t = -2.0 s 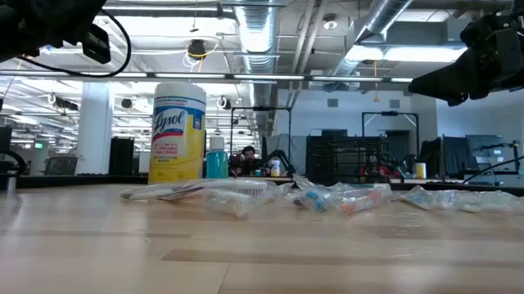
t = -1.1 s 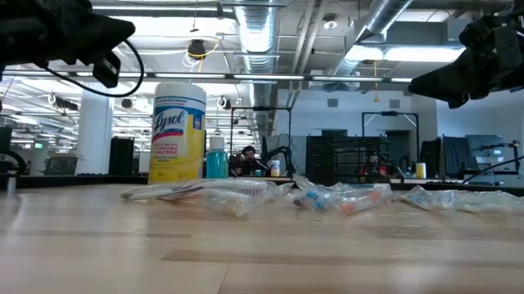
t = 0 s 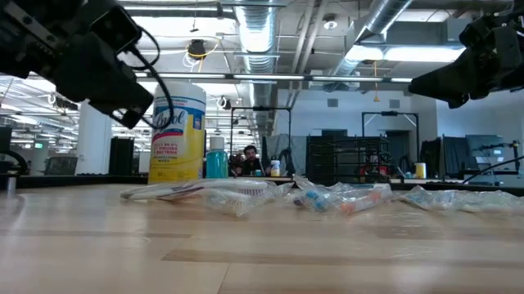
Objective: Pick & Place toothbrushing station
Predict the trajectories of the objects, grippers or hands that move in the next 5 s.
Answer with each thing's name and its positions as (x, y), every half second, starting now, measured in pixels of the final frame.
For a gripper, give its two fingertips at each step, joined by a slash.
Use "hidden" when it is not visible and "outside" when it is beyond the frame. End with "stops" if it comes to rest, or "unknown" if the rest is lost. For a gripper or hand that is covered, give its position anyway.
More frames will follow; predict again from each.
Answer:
wrapped purple toothbrush: (199, 189) (199, 189) (199, 189) (199, 189) (199, 189) (199, 189) (196, 190) (188, 190) (195, 181) (225, 97) (263, 42)
robot's left gripper: (152, 102)/(152, 102) (185, 129)/(185, 129) (230, 135)/(229, 135) (231, 160)/(223, 159) (221, 172)/(212, 173) (223, 171)/(215, 172) (219, 193)/(211, 197) (221, 184)/(220, 185) (225, 170)/(225, 170) (250, 76)/(250, 76) outside
robot's right gripper: (411, 85)/(409, 90) (411, 85)/(409, 90) (411, 84)/(408, 89) (411, 84)/(408, 89) (411, 84)/(408, 89) (411, 84)/(408, 89) (411, 84)/(408, 89) (411, 85)/(408, 89) (411, 84)/(408, 89) (411, 75)/(408, 81) (413, 58)/(409, 66)

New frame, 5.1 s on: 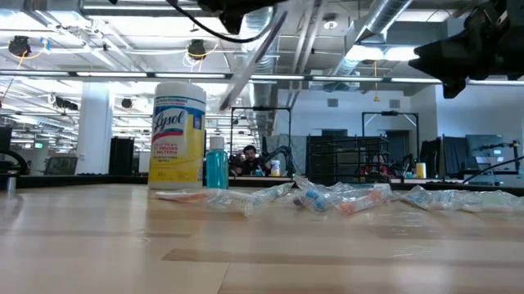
wrapped purple toothbrush: (271, 33) (282, 29) (294, 24) (305, 20) (305, 20) (305, 20) (305, 20) (306, 21) (306, 29) (315, 40) (338, 48)
robot's right gripper: (413, 54)/(409, 62) (401, 34)/(396, 43) (373, 17)/(369, 26) outside/(332, 7) outside outside outside outside outside outside (340, 29)/(340, 29)

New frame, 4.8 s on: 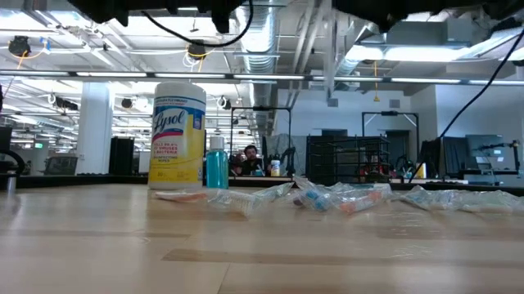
wrapped purple toothbrush: (331, 41) (350, 59) (369, 78) (373, 100) (374, 112) (377, 122) (380, 132) (381, 137) (379, 141) (375, 144) (373, 145)
robot's right gripper: (334, 10)/(334, 10) (349, 46)/(349, 46) (365, 58)/(365, 58) (368, 76)/(368, 76) (367, 89)/(367, 89) (370, 101)/(370, 101) (375, 112)/(375, 112) (375, 118)/(376, 118) (373, 121)/(375, 121) (372, 117)/(375, 118) (370, 114)/(377, 116)

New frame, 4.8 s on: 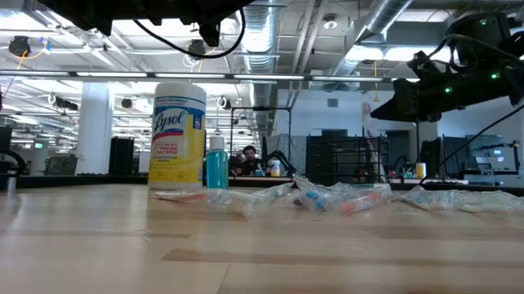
wrapped orange toothbrush: (206, 198) (206, 198) (206, 198) (206, 198) (206, 198) (208, 198) (205, 198) (209, 168) (216, 131) (250, 51) (274, 20)
robot's left gripper: outside outside (239, 40)/(238, 39) (228, 129)/(225, 127) (224, 154)/(214, 154) (231, 184)/(220, 189) (222, 197)/(212, 202) (218, 198)/(217, 199) (242, 124)/(241, 124) (288, 25)/(287, 24) outside
robot's right gripper: (371, 116)/(377, 117) (369, 102)/(377, 106) (369, 73)/(374, 79) (365, 63)/(367, 68) (365, 62)/(367, 66) (365, 61)/(367, 65) (365, 62)/(367, 66) (365, 62)/(367, 66) (365, 62)/(367, 66) (365, 62)/(367, 66) (364, 52)/(365, 58)

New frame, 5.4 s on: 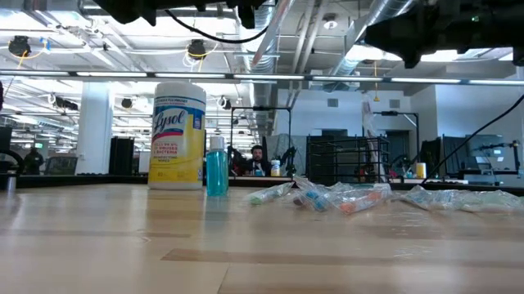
wrapped orange toothbrush: (281, 11) (298, 11) (324, 21) (330, 26) (333, 29) (332, 29) (332, 29) (332, 29) (333, 30) (334, 33) (338, 37)
robot's right gripper: (366, 32)/(364, 39) (369, 20)/(366, 29) (369, 14)/(366, 23) (364, 3)/(360, 12) outside/(342, 1) outside outside outside outside outside outside

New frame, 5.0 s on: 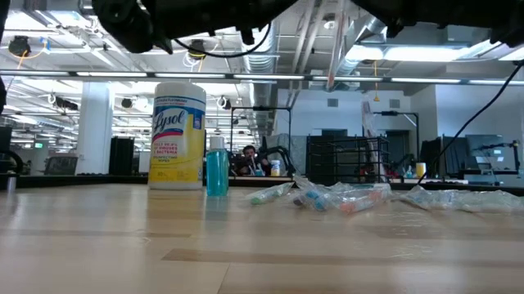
wrapped orange toothbrush: (338, 37) (335, 52) (332, 71) (334, 80) (330, 96) (330, 102) (329, 106) (325, 109) (326, 111) (325, 111) (327, 116)
robot's right gripper: outside (341, 26)/(341, 26) (335, 55)/(335, 55) (339, 62)/(339, 62) (332, 79)/(332, 79) (332, 86)/(332, 86) (331, 89)/(331, 89) (323, 92)/(323, 92) (324, 93)/(324, 93) (321, 92)/(321, 92) (327, 94)/(327, 94)

